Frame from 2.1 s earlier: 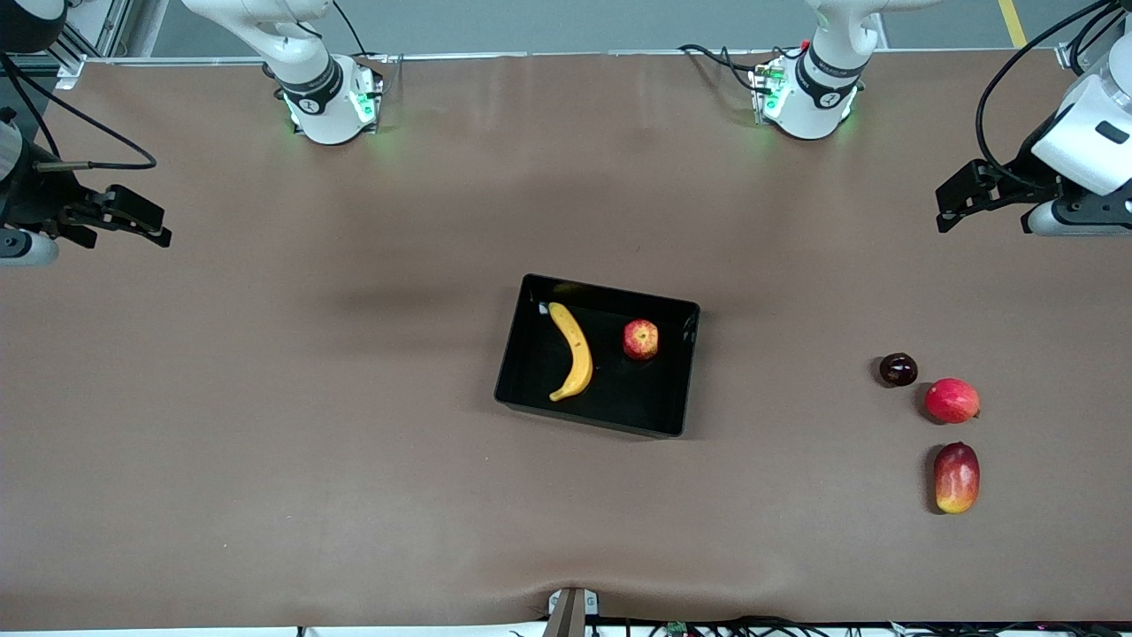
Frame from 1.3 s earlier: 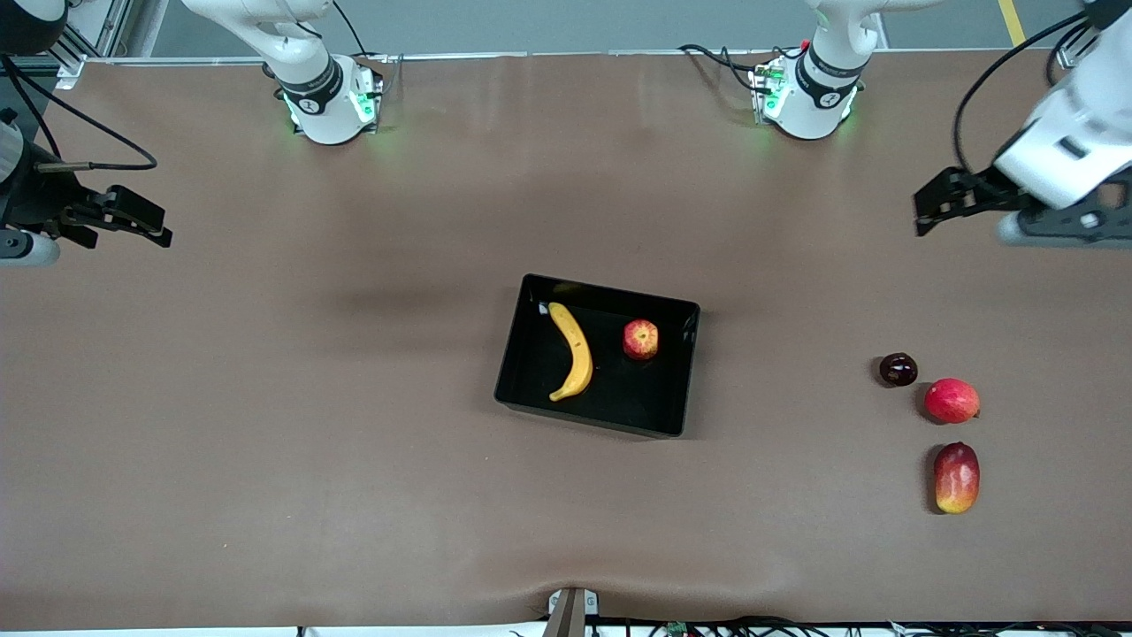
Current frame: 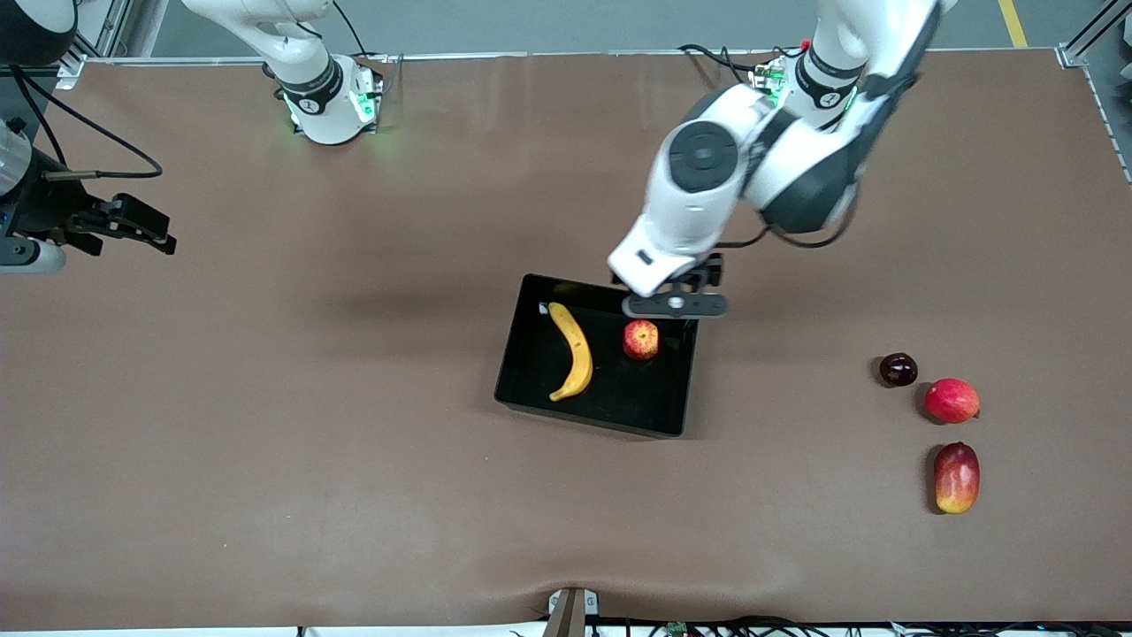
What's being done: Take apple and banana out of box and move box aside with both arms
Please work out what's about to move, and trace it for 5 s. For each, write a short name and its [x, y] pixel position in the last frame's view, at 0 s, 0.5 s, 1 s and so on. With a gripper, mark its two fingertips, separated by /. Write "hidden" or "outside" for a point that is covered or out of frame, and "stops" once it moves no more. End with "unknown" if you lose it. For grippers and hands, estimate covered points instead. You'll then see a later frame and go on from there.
red apple: [640, 338] [640, 338] [640, 338] [641, 339] [641, 340] [642, 341] hidden hidden [853, 430] [864, 433] [885, 438]
robot's left gripper: [630, 288]/[687, 289] [586, 301]/[637, 305] [603, 333]/[652, 335] [624, 346]/[671, 347] [612, 339]/[658, 339] [617, 339]/[652, 339] [617, 351]/[651, 351] [676, 386]/[714, 383] [797, 424]/[835, 421] [873, 434]/[908, 432] [867, 438]/[901, 436]

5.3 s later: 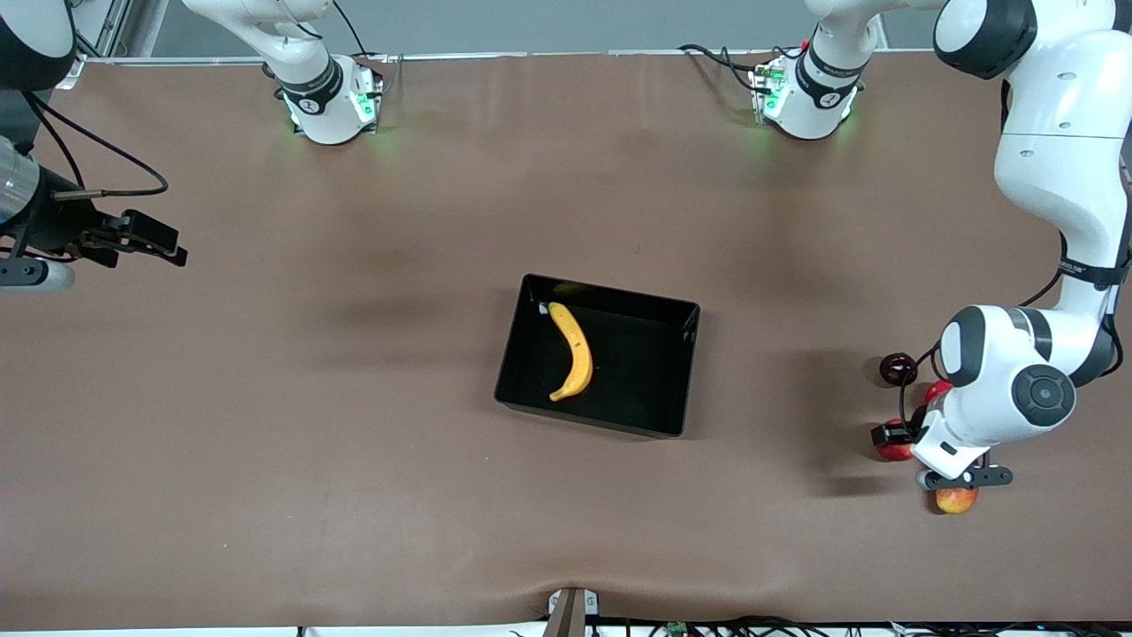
yellow banana: [573, 350] [573, 350] [573, 350] [573, 350] [573, 350] [573, 350] [573, 350] [562, 350] [560, 359] [565, 372] [588, 392]
robot's left gripper: [881, 441]/[917, 438] [888, 458]/[943, 456] [829, 429]/[887, 430] [690, 381]/[745, 383] [586, 351]/[636, 354] [559, 341]/[606, 348] [552, 335]/[597, 342] [561, 342]/[583, 346] [564, 348]/[582, 350] [572, 365]/[591, 367] [587, 383]/[607, 384]
robot's right gripper: [119, 261]/[182, 259] [120, 261]/[183, 259] [123, 262]/[186, 259] [115, 266]/[179, 264] [119, 268]/[182, 265] [119, 264]/[183, 262] [141, 281]/[201, 279] [158, 292]/[216, 291] [177, 288]/[234, 291] [214, 284]/[270, 290] [304, 297]/[357, 307]

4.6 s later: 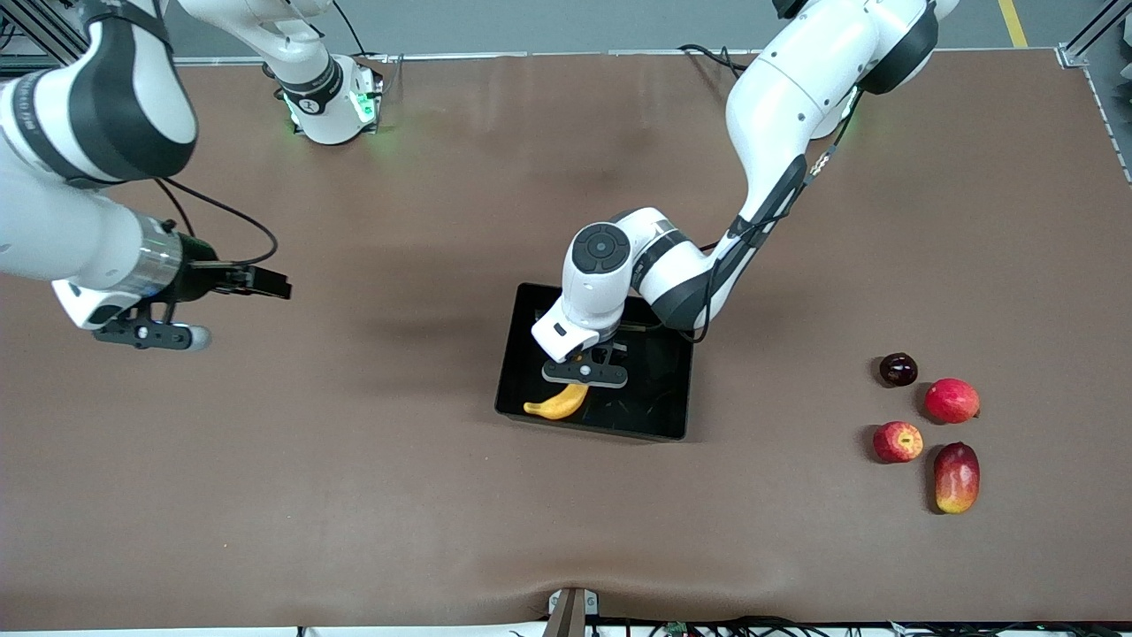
yellow banana: [566, 375] [597, 398] [692, 446] [766, 441] [823, 414] [843, 405] stops
black box: [594, 361] [594, 361] [594, 361] [594, 361] [596, 358] [537, 366] [457, 369] [347, 353] [251, 340] [236, 345] [230, 348]
robot's left gripper: [572, 367]/[591, 369] [597, 390]/[618, 391] [689, 436]/[712, 435] [768, 427]/[789, 428] [828, 404]/[848, 404] [846, 391]/[866, 390] [852, 393]/[871, 392] [845, 405]/[876, 404] [855, 420]/[910, 419] [909, 415]/[978, 408] [937, 392]/[1005, 383]
robot's right gripper: [232, 287]/[288, 292] [332, 300]/[384, 310] [437, 324]/[487, 330] [481, 350]/[520, 349] [507, 356]/[512, 356] [468, 352]/[471, 353] [351, 357]/[354, 358] [241, 352]/[244, 352] [154, 350]/[157, 350] [147, 357]/[150, 357] [149, 358]/[160, 357]

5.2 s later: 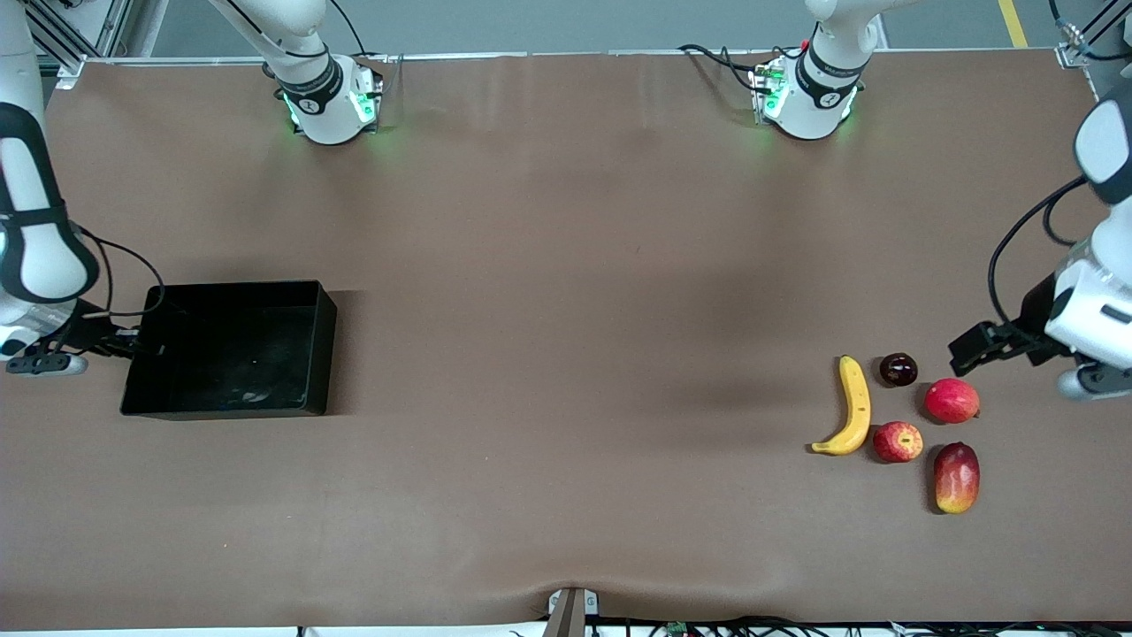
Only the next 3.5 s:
robot's left gripper: [955, 373]/[1025, 362] [964, 320]/[1040, 314] [975, 261]/[1050, 257] [975, 236]/[1050, 232] [980, 235]/[1057, 230] [983, 233]/[1061, 228] [989, 232]/[1068, 227] unknown
robot's right gripper: [145, 358]/[168, 356] [51, 348]/[97, 332] [5, 359]/[67, 330] [1, 305]/[73, 284] [75, 245]/[142, 246] [84, 210]/[149, 214] [73, 215]/[140, 219] unknown

